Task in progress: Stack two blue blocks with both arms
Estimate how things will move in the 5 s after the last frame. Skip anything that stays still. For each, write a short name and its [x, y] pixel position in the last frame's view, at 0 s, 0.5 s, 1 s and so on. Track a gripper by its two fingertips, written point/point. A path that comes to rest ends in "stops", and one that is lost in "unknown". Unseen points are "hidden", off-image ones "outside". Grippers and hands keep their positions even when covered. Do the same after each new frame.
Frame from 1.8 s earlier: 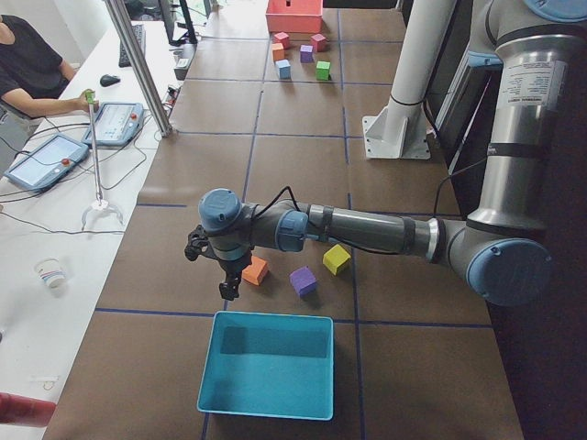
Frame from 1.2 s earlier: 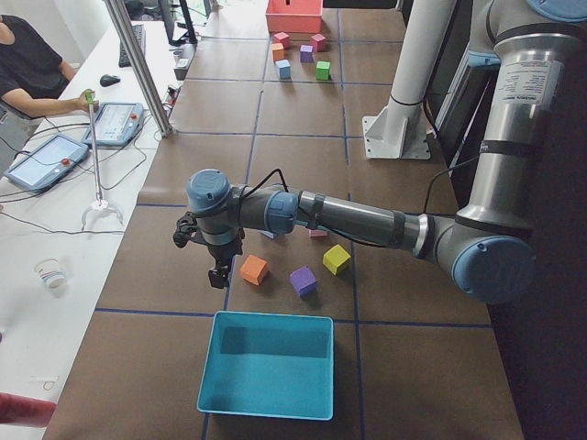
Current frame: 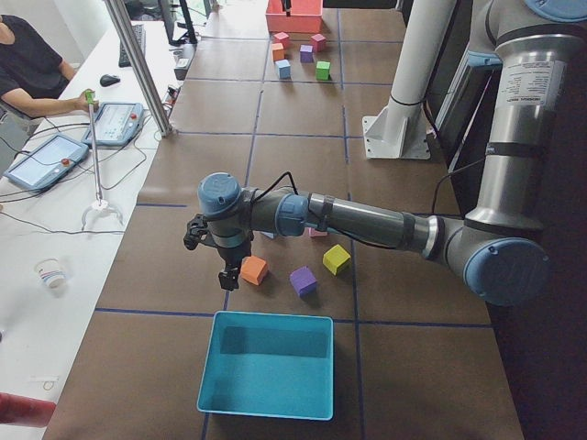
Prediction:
light blue block: [283, 70] [283, 70] [283, 70] [283, 70] [283, 70] [283, 70] [281, 77] [277, 93] [272, 109] [271, 123] [274, 130]
robot's left gripper: [236, 288]/[248, 258] [236, 284]/[248, 255] [235, 283]/[247, 254] [235, 283]/[247, 254] [234, 282]/[246, 253] [234, 280]/[246, 251] [234, 277]/[247, 248] stops
robot's right gripper: [289, 21]/[285, 16] [282, 44]/[278, 37] [280, 62]/[276, 54] [282, 70]/[278, 61] [286, 75]/[281, 66] [288, 78]/[284, 69] [286, 79]/[283, 72] [279, 97]/[278, 91] [273, 121]/[275, 114] [272, 134]/[275, 126] [277, 140]/[279, 131]

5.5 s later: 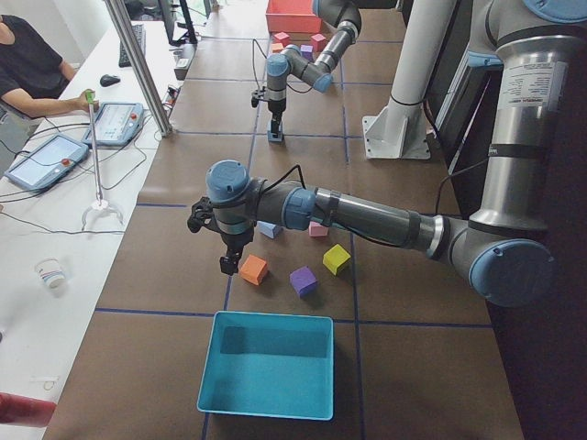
light blue block: [270, 225] [270, 225] [270, 225] [270, 225] [270, 225] [270, 225] [270, 225] [268, 218] [264, 201] [264, 177] [269, 145]
robot's left gripper: [235, 272]/[249, 243] [233, 264]/[248, 237] [240, 230]/[256, 209] [249, 227]/[264, 209] [260, 231]/[273, 214] [263, 233]/[276, 216] [265, 235]/[278, 218] [264, 238]/[277, 222] [266, 228]/[273, 217] [261, 180]/[264, 170] [270, 147]/[272, 138]
robot's right gripper: [277, 141]/[280, 129] [271, 120]/[275, 108] [271, 75]/[276, 68] [274, 68]/[278, 60] [275, 72]/[279, 64] [276, 74]/[279, 65] [276, 76]/[280, 67] [277, 77]/[280, 68] [277, 77]/[280, 68] [272, 64]/[275, 56] [274, 54]/[275, 45]

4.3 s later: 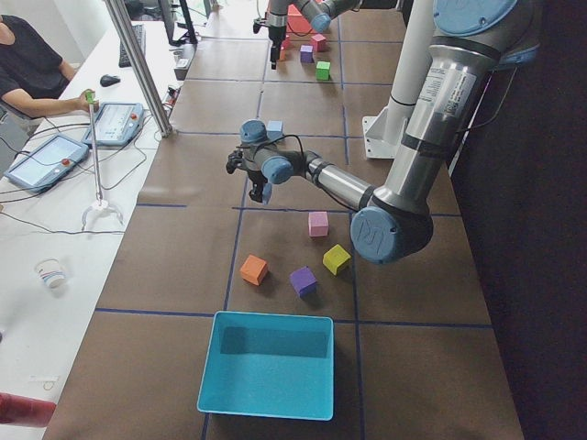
light blue block: [261, 191] [267, 159] [272, 128] [274, 120] stops
robot's left gripper: [260, 202]/[265, 191] [267, 160]/[269, 150] [271, 134]/[273, 127] [275, 128]/[276, 121] [274, 129]/[276, 122] [274, 129]/[276, 122] [274, 130]/[276, 123] [274, 131]/[277, 121] [273, 126]/[277, 113] [272, 105]/[276, 91] [264, 115]/[269, 99]
robot's right gripper: [274, 73]/[278, 64] [273, 56]/[275, 47] stops

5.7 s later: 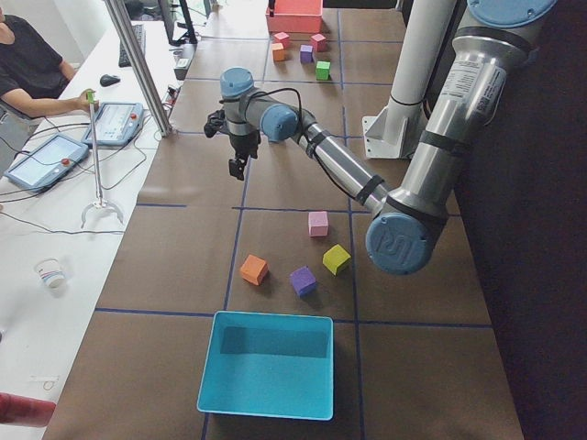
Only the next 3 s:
robot's left gripper: [241, 179]/[253, 159] [216, 245]/[231, 219] [218, 299]/[231, 267] [235, 308]/[244, 274] [236, 307]/[245, 275] [242, 317]/[251, 285] [242, 318]/[252, 287]
robot's right gripper: [272, 22]/[273, 16] [277, 11]/[275, 4] [279, 8]/[277, 2] [279, 10]/[277, 4] stops

